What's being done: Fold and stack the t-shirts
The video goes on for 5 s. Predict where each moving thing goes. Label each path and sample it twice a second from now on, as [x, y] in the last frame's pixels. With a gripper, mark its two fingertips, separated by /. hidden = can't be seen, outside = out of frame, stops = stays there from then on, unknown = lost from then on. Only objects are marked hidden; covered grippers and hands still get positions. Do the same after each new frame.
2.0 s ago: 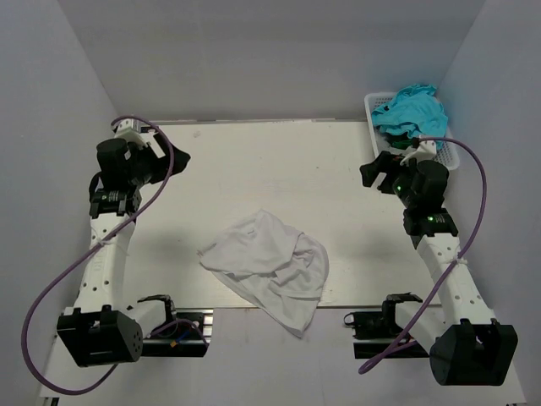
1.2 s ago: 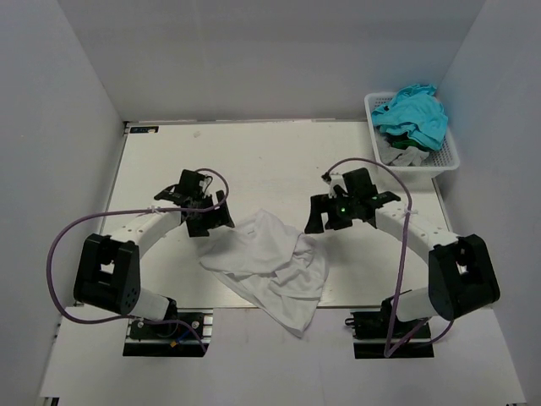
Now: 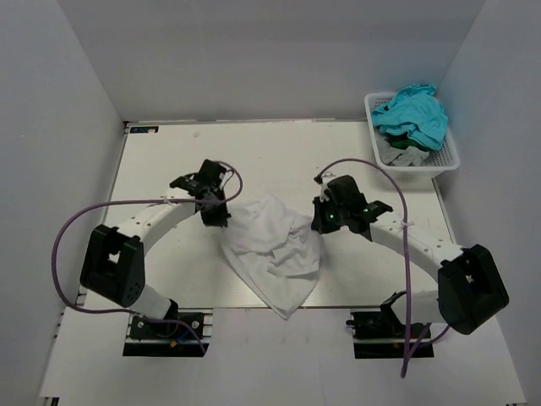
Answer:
white t-shirt: [273, 248] [279, 165] [285, 154] [285, 187] [280, 172] [278, 172] [278, 172] [278, 172] [278, 172] [282, 169] [291, 162]
robot's left gripper: [226, 225]/[226, 225] [187, 130]/[187, 130] [168, 130]/[168, 130] [212, 156]/[212, 156] [200, 148]/[224, 141] [274, 202]/[296, 208] [280, 215]/[290, 220] [280, 218]/[280, 218] [279, 219]/[279, 219] [274, 219]/[274, 219] [243, 161]/[243, 161]
robot's right gripper: [312, 226]/[312, 226] [365, 136]/[365, 136] [378, 125]/[378, 125] [335, 156]/[335, 156] [322, 155]/[346, 154] [332, 212]/[357, 213] [338, 201]/[364, 205] [320, 214]/[344, 210] [312, 216]/[333, 209] [323, 207]/[323, 207] [328, 127]/[328, 127]

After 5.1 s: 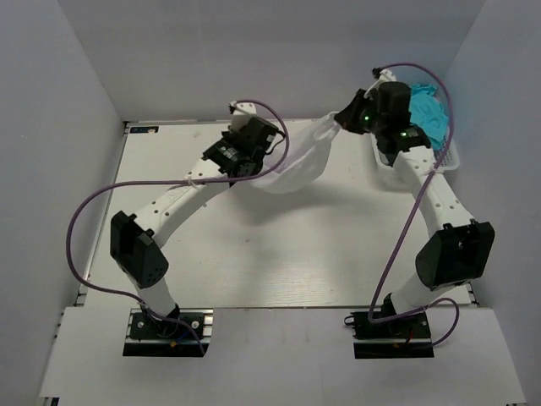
white t-shirt: [292, 161] [290, 134] [296, 127] [308, 179] [312, 217] [297, 226] [293, 202] [298, 184] [295, 185] [289, 188] [271, 188]
robot's left gripper: [234, 152]/[234, 152] [182, 105]/[182, 105] [140, 68]/[140, 68] [121, 98]/[121, 98] [185, 123]/[185, 123] [214, 162]/[214, 162] [206, 140]/[206, 140] [197, 130]/[218, 122] [222, 148]/[244, 142] [222, 180]/[245, 176] [197, 182]/[220, 176]
robot's right gripper: [336, 117]/[336, 117] [398, 93]/[398, 93] [475, 65]/[475, 65] [535, 106]/[535, 106] [438, 114]/[438, 114] [369, 144]/[369, 144] [350, 118]/[350, 118] [328, 106]/[348, 108] [327, 147]/[350, 150] [328, 192]/[350, 195] [321, 199]/[342, 203]

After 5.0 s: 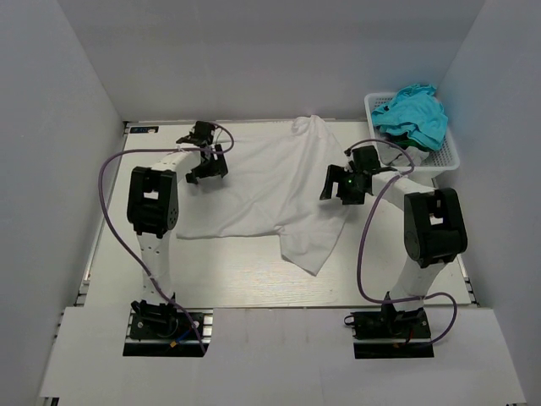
white t-shirt: [270, 188] [273, 187] [277, 187] [277, 187] [277, 187] [277, 187] [277, 187] [277, 188] [280, 201] [279, 211] [278, 205]
robot's left gripper: [198, 182]/[221, 177] [193, 182]/[216, 176] [202, 167]/[225, 160] [172, 236]/[195, 220] [169, 249]/[189, 230] [179, 240]/[191, 226] [187, 230]/[187, 230] [187, 231]/[187, 231] [187, 246]/[187, 246] [186, 255]/[186, 255] [189, 222]/[189, 222]
robot's right gripper: [321, 198]/[342, 202] [328, 192]/[349, 200] [328, 189]/[350, 195] [311, 212]/[333, 212] [315, 252]/[338, 251] [317, 258]/[342, 256] [317, 264]/[342, 259] [313, 264]/[327, 259] [322, 285]/[322, 285] [330, 293]/[330, 293] [323, 233]/[323, 233]

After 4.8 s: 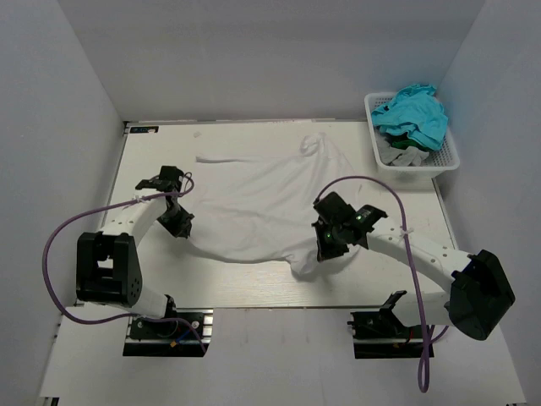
white t-shirt: [278, 209] [278, 199] [277, 188] [276, 184] [276, 184] [276, 184] [276, 184] [276, 188] [274, 204] [274, 211] [275, 216]
robot's left gripper: [187, 237]/[187, 237] [190, 212]/[190, 212] [191, 200]/[191, 200] [179, 189]/[195, 170] [193, 188]/[212, 171] [199, 197]/[218, 182] [197, 197]/[217, 182] [200, 204]/[219, 189] [192, 234]/[212, 217] [182, 188]/[201, 172] [187, 188]/[196, 181]
robot's right gripper: [319, 259]/[319, 259] [327, 207]/[327, 207] [328, 185]/[328, 185] [314, 170]/[337, 173] [303, 193]/[324, 196] [282, 179]/[301, 182] [296, 176]/[318, 180] [321, 208]/[344, 214] [322, 234]/[344, 241] [311, 178]/[334, 182] [313, 143]/[335, 148]

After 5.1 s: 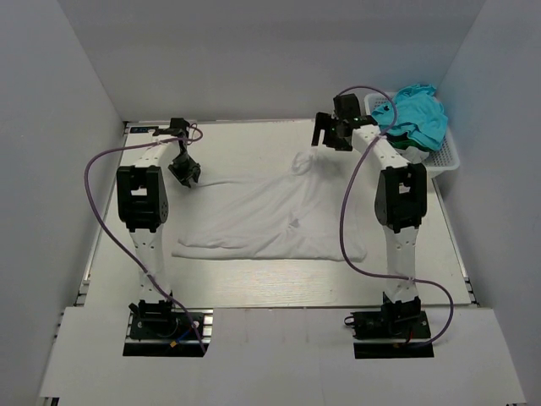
white t-shirt: [275, 216] [275, 216] [275, 216] [273, 222] [272, 234] stops
robot's left gripper: [189, 187]/[195, 182] [193, 184]/[193, 184] [194, 182]/[194, 182] [187, 190]/[187, 190] [186, 214]/[186, 214] [164, 214]/[185, 196] [181, 207]/[201, 190] [183, 210]/[203, 193] [186, 208]/[206, 191] [190, 213]/[210, 197] [193, 216]/[213, 200]
robot's right gripper: [313, 145]/[335, 149] [304, 151]/[323, 152] [314, 155]/[314, 155] [327, 165]/[327, 165] [334, 209]/[337, 209] [322, 232]/[344, 227] [304, 228]/[322, 224] [297, 265]/[311, 258] [294, 220]/[314, 215] [279, 253]/[293, 252] [283, 234]/[297, 230]

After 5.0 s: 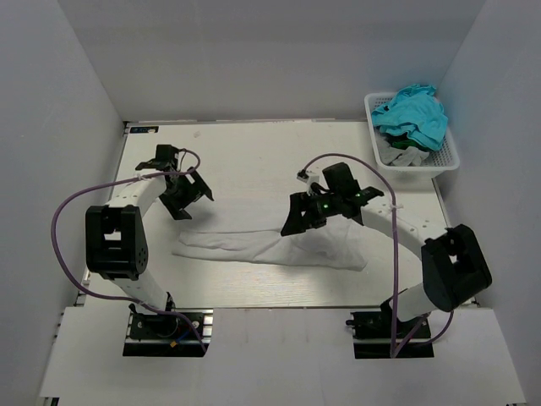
white t-shirt: [271, 233] [268, 232] [246, 207] [237, 206] [237, 206] [237, 206] [237, 206] [237, 202] [237, 181] [239, 168] [239, 163]
robot's left gripper: [193, 217]/[213, 200] [193, 236]/[214, 220] [219, 262]/[243, 251] [240, 226]/[265, 224] [182, 250]/[208, 238] [181, 280]/[203, 262] [198, 270]/[205, 263] [201, 263]/[201, 263] [205, 219]/[205, 219] [212, 174]/[212, 174] [216, 159]/[216, 159]
robot's right gripper: [281, 233]/[296, 229] [296, 249]/[311, 255] [275, 173]/[292, 175] [285, 140]/[304, 130] [280, 205]/[298, 199] [254, 281]/[261, 256] [249, 276]/[252, 262] [249, 267]/[249, 267] [255, 226]/[255, 226] [257, 177]/[257, 177] [261, 161]/[261, 161]

